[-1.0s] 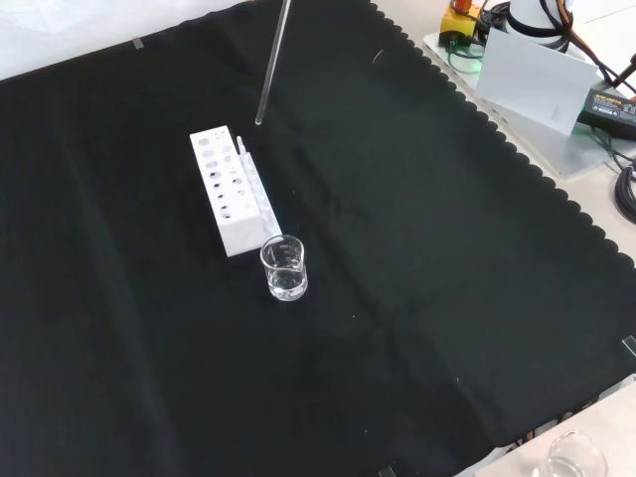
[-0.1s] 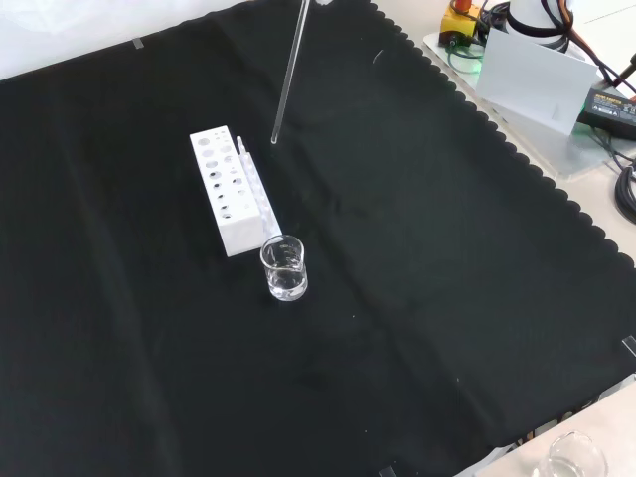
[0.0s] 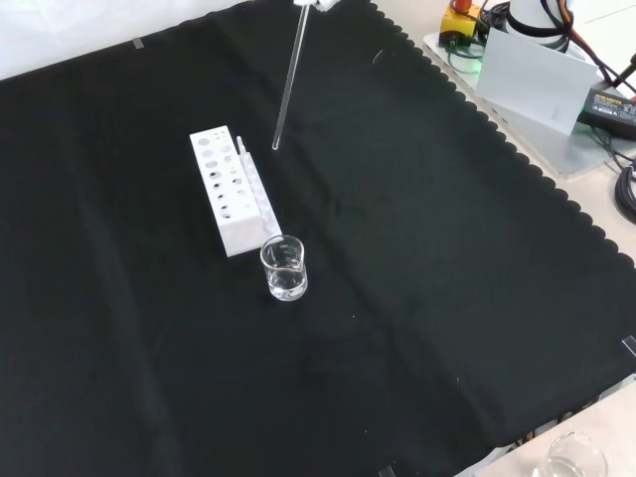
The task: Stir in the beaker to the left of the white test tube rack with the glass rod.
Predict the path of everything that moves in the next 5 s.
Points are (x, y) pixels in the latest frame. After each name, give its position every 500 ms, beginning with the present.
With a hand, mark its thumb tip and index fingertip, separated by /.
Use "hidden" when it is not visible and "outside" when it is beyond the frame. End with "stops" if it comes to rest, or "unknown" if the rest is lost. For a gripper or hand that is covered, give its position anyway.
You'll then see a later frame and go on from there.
glass rod: (293, 69) (299, 108) (304, 138) (301, 163) (297, 177) (292, 187) (298, 202) (302, 226) (295, 240) (277, 226) (286, 218)
five-fingered robot hand: (321, 8)/(308, 2) (325, 48)/(312, 45) (329, 79)/(315, 79) (325, 105)/(310, 107) (319, 119)/(304, 121) (312, 132)/(297, 134) (316, 148)/(301, 152) (323, 177)/(308, 183) (313, 192)/(298, 199) (290, 176)/(275, 183) (301, 165)/(286, 172)

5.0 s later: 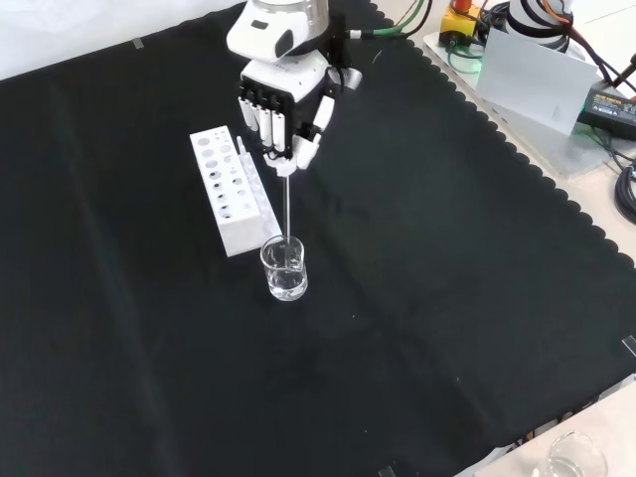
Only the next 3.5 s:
glass rod: (286, 218) (298, 232) (279, 229) (270, 218) (288, 215) (283, 222) (268, 225) (280, 211)
five-fingered robot hand: (301, 165)/(286, 172) (316, 182)/(301, 191) (291, 179)/(276, 187) (280, 167)/(265, 174) (301, 162)/(287, 170) (295, 170)/(281, 179) (277, 176)/(262, 185) (293, 158)/(278, 166)

